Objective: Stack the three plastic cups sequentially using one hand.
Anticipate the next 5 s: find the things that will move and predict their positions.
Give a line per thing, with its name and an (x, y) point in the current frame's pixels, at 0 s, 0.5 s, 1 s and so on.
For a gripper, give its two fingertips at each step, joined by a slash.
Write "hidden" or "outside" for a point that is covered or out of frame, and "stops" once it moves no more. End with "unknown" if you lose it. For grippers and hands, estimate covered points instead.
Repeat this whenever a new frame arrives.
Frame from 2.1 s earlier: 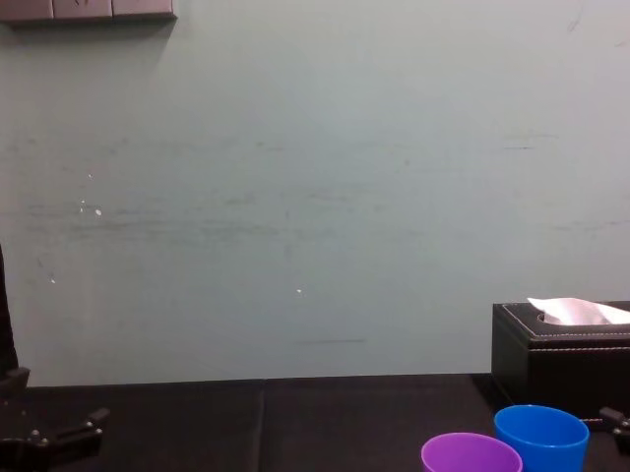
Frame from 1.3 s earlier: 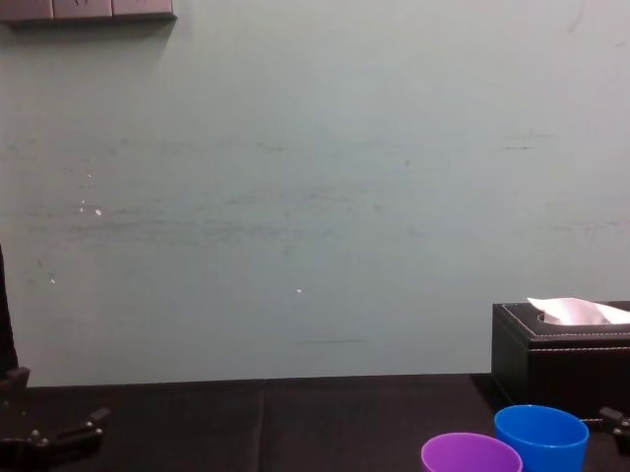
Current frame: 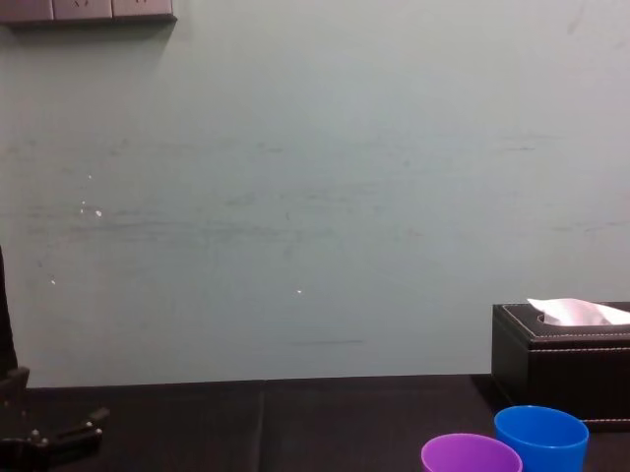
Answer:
yellow plastic cup: hidden hidden hidden hidden hidden hidden hidden hidden hidden (608, 352) (571, 332)
right gripper: outside outside outside outside outside outside outside outside outside (569, 344)/(623, 317) (530, 325)/(589, 300)

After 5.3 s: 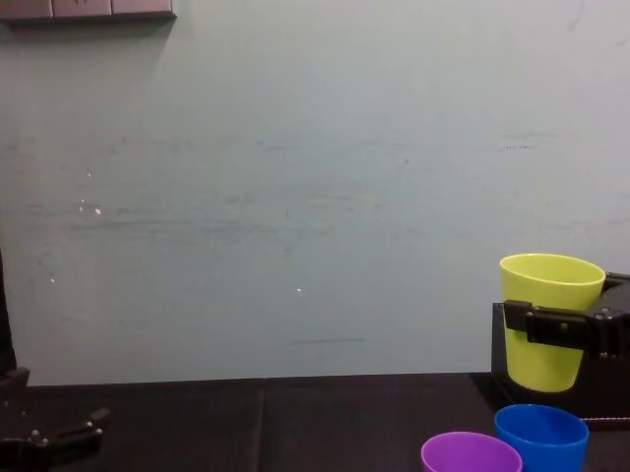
yellow plastic cup: (548, 321) (548, 344) (548, 369) (546, 382) (540, 451) stops
right gripper: (507, 314)/(569, 290) (506, 338)/(568, 313) (507, 363)/(568, 335) (505, 377)/(566, 348) (497, 379)/(569, 344) (565, 375)/(628, 340) outside outside outside outside outside

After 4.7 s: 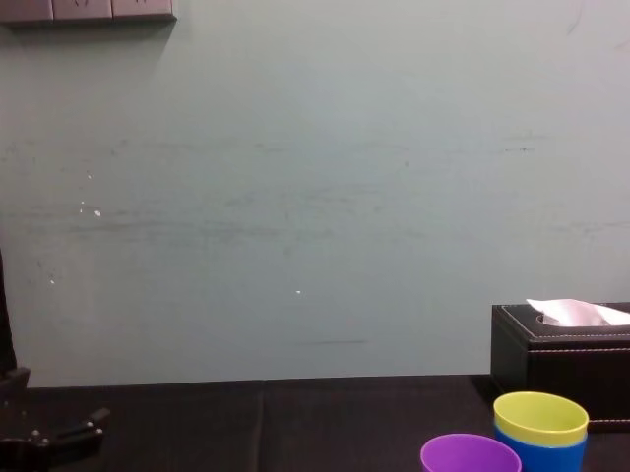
purple plastic cup: (471, 470) (471, 470) (471, 470) (471, 470) (471, 470) (471, 470) (473, 470) (472, 470) (484, 441) (520, 353) (546, 302)
right gripper: outside outside outside outside outside (443, 470)/(512, 470) (440, 470)/(506, 470) (436, 470)/(500, 468) (443, 440)/(509, 424) (476, 349)/(544, 324) (504, 295)/(570, 273)

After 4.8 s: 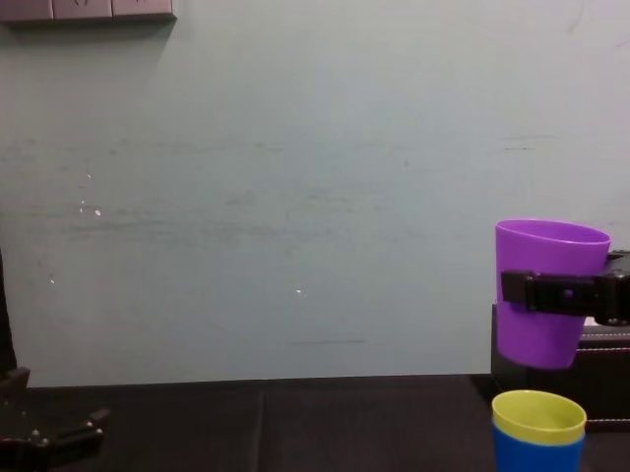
purple plastic cup: (546, 292) (547, 317) (547, 343) (546, 360) (542, 407) (539, 437) stops
right gripper: (504, 285)/(571, 264) (505, 311)/(570, 288) (506, 337)/(569, 312) (506, 354)/(567, 328) (501, 357)/(572, 330) (508, 352)/(587, 327) (576, 362)/(615, 335) outside outside outside outside

